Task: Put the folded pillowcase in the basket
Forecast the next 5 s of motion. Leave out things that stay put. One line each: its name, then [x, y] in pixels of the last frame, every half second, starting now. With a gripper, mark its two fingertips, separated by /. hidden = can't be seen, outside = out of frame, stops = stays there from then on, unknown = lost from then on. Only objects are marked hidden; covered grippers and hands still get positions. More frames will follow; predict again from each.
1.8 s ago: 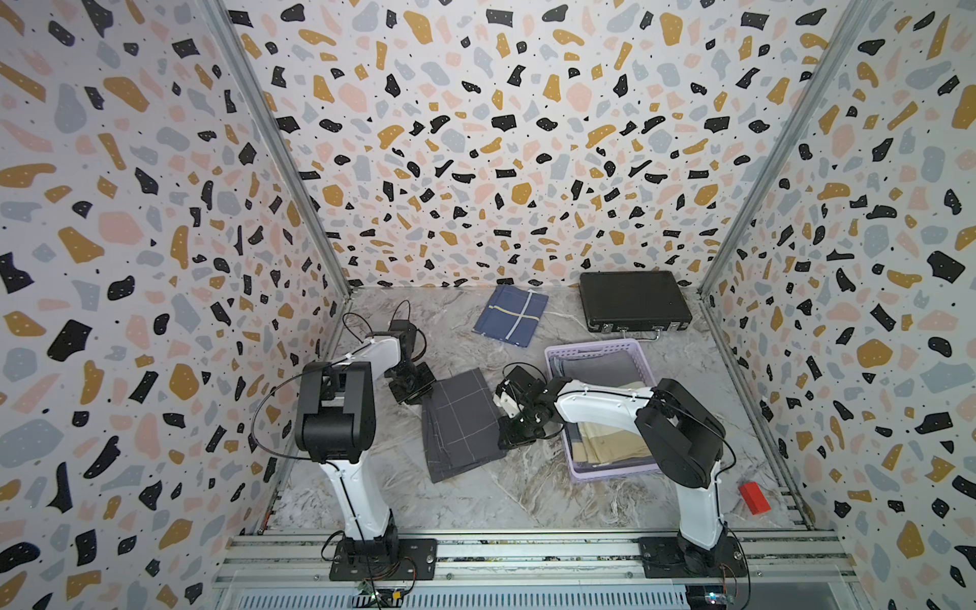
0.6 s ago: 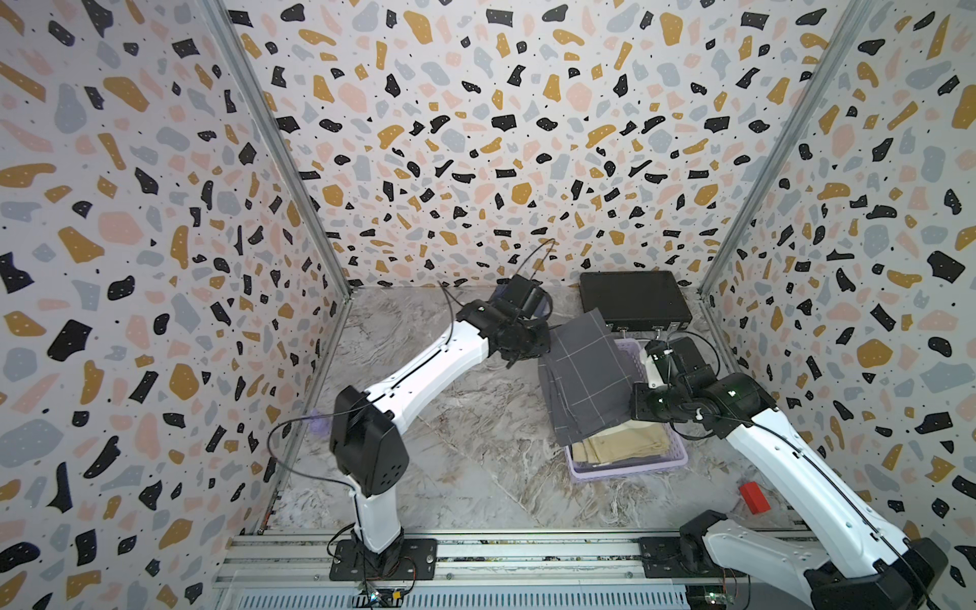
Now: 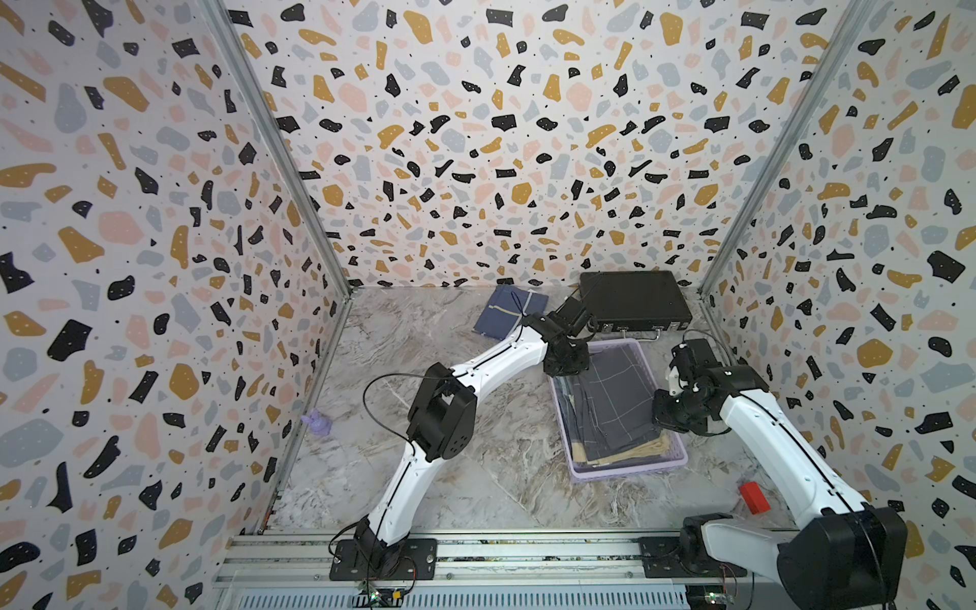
blue striped folded pillowcase: [511, 314] [511, 314] [513, 315] [513, 316] [510, 318] [483, 368] [475, 409] [473, 431] stops
robot's left gripper: [577, 371]/[578, 370] [562, 370]/[587, 369] [514, 327]/[538, 322] [506, 319]/[519, 315] [500, 327]/[513, 319] [474, 385]/[489, 376] [463, 453]/[483, 445] [427, 406]/[458, 397] [409, 419]/[437, 405] [419, 421]/[444, 406] [429, 416]/[441, 408]
robot's right gripper: [659, 422]/[660, 422] [653, 416]/[677, 423] [638, 418]/[649, 422] [617, 419]/[630, 425] [617, 408]/[630, 414] [626, 391]/[641, 397] [625, 389]/[640, 394] [571, 387]/[590, 385] [507, 431]/[527, 421] [511, 450]/[531, 440] [507, 451]/[514, 448]

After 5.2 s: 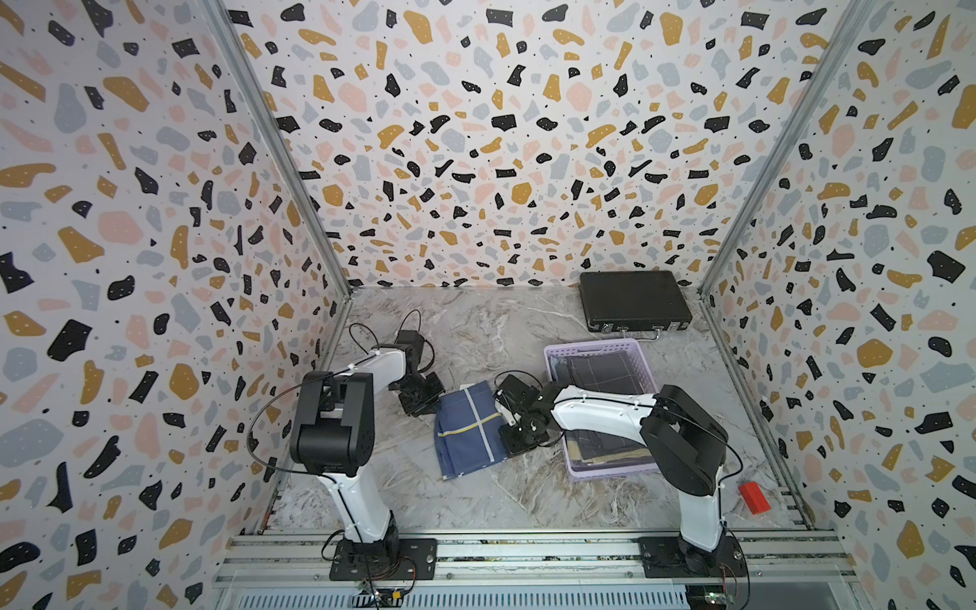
grey checked folded pillowcase: [608, 404] [608, 404] [608, 404] [608, 404] [608, 404] [605, 404] [605, 404] [597, 406] [564, 411] [526, 398] [520, 395]
blue striped folded pillowcase: [471, 429] [489, 421] [543, 392] [609, 394] [607, 407] [605, 409] [607, 409] [598, 410] [564, 414] [523, 400] [517, 396]
lilac plastic basket: [613, 407] [613, 407] [613, 407] [613, 407] [613, 407] [608, 407] [608, 407] [599, 408] [563, 412] [523, 397] [517, 393]
robot's left gripper: [438, 412]/[441, 410] [456, 397]/[457, 397] [512, 356]/[513, 356] [576, 363]/[576, 363] [564, 380]/[576, 381] [534, 365]/[568, 368] [520, 417]/[553, 423] [533, 424]/[556, 426] [530, 420]/[531, 420] [467, 410]/[468, 410] [445, 404]/[483, 406]
robot's right gripper: [509, 451]/[509, 451] [520, 434]/[520, 434] [596, 393]/[596, 393] [660, 416]/[660, 416] [656, 434]/[656, 434] [650, 420]/[673, 424] [650, 418]/[672, 422] [651, 420]/[673, 424] [651, 419]/[673, 423] [645, 414]/[667, 418] [639, 403]/[682, 410]

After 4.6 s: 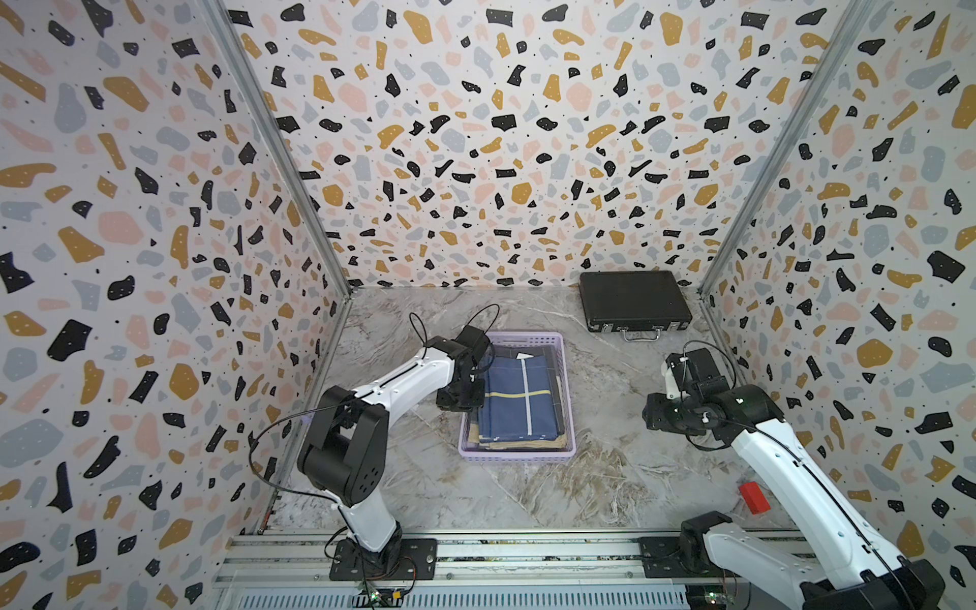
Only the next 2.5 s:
robot's left gripper: [466, 410]/[468, 410] [440, 399]/[480, 402] [379, 371]/[421, 372] [382, 391]/[420, 387] [386, 386]/[424, 383] [391, 384]/[429, 383]
robot's right gripper: [645, 414]/[666, 417] [644, 396]/[688, 403] [636, 382]/[677, 378] [634, 389]/[671, 384] [642, 375]/[680, 375] [642, 376]/[680, 376]

